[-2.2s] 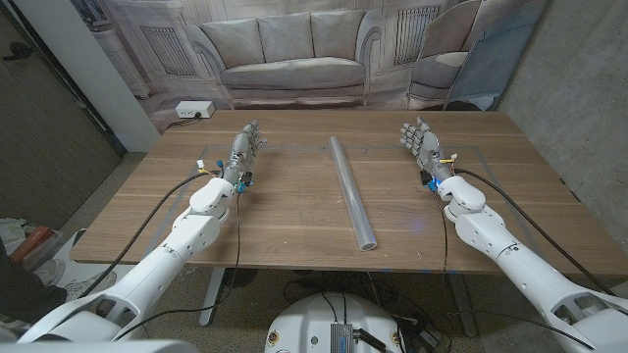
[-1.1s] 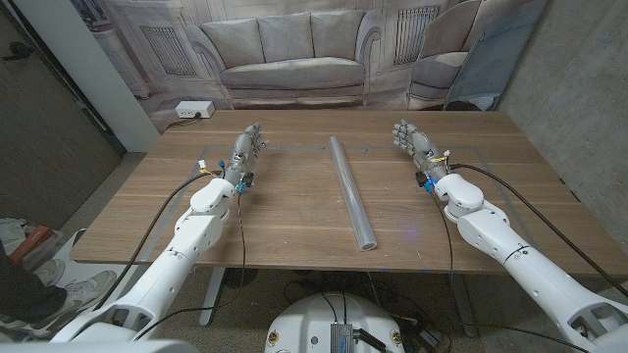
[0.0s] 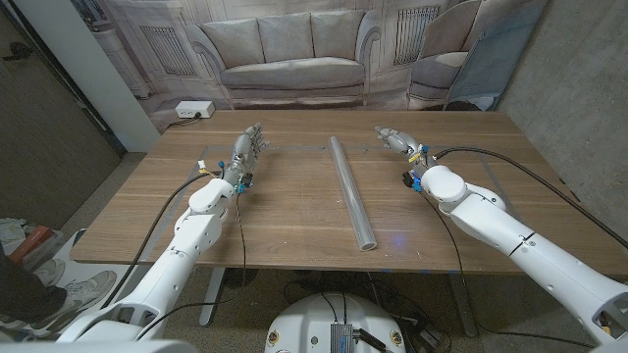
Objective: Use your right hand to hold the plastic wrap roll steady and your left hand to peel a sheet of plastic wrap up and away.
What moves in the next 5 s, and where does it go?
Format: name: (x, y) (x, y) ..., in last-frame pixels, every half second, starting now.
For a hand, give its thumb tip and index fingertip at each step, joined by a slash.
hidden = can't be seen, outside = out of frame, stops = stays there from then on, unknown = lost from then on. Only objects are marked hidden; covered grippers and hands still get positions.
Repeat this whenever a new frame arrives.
right robot hand: (377, 128)/(380, 134) (369, 134)/(374, 137) (363, 139)/(368, 143) (359, 146)/(366, 149) (354, 152)/(364, 155) (349, 158)/(360, 160) (344, 164)/(358, 166) (339, 172)/(355, 172) (335, 179)/(352, 178) stops

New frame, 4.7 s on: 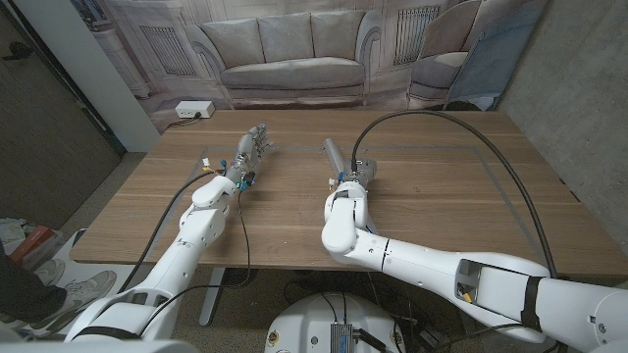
clear plastic wrap roll: (352, 193) (350, 189) (349, 186) (346, 183) (344, 180) (343, 176) (342, 173) (342, 172) (342, 171) stops
right robot hand: (333, 183)/(352, 181) (334, 179)/(351, 178) (336, 176)/(349, 175) (334, 170)/(345, 169) (334, 164)/(342, 166) (335, 158)/(339, 164) (336, 153)/(336, 163) (336, 151)/(333, 163) (335, 148)/(329, 161) (334, 145)/(326, 160) (335, 142)/(324, 157)

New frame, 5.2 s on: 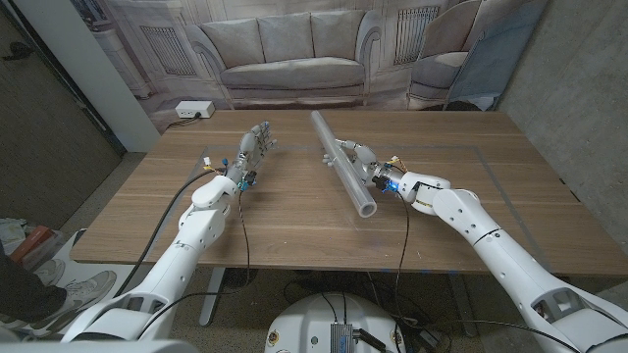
left robot hand: (276, 142)/(268, 123) (277, 140)/(269, 121) (278, 139)/(270, 120) (279, 139)/(272, 120) (280, 140)/(273, 121) (281, 142)/(273, 121) (281, 143)/(274, 123) (287, 146)/(282, 125) (300, 150)/(303, 128) (309, 153)/(318, 138) (313, 154)/(323, 145)

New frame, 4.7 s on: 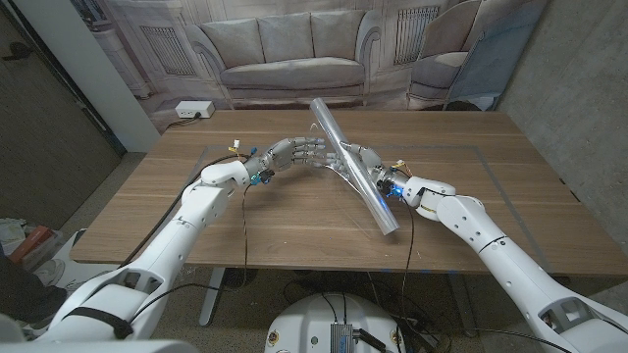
left robot hand: (312, 155)/(324, 141) (314, 154)/(323, 147) (315, 154)/(322, 148) (317, 154)/(323, 148) (319, 152)/(326, 147) (321, 149)/(328, 144) (318, 146)/(325, 141) (318, 138)/(325, 132) (321, 129)/(329, 123) (326, 120)/(334, 114) (328, 113)/(336, 106)

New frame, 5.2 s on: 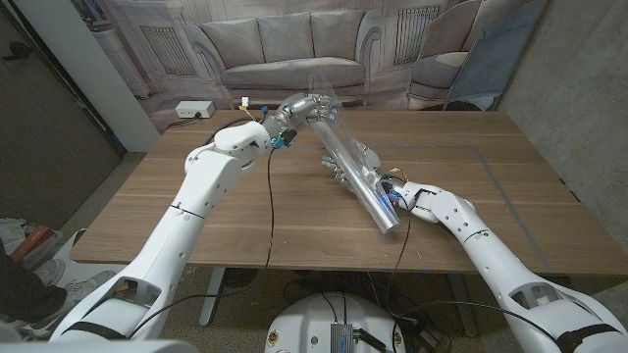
left robot hand: (329, 111)/(337, 104) (327, 106)/(335, 100) (324, 102)/(331, 96) (325, 96)/(332, 90) (325, 88)/(333, 80) (326, 79)/(333, 71) (325, 70)/(333, 63) (322, 60)/(330, 52) (320, 50)/(328, 43) (318, 43)/(326, 35) (314, 35)/(322, 26)

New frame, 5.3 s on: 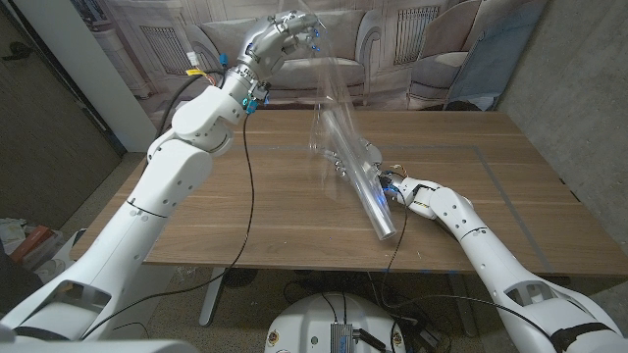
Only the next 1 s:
left robot hand: (311, 30)/(320, 22) (302, 30)/(310, 2) (291, 26)/(292, 0)

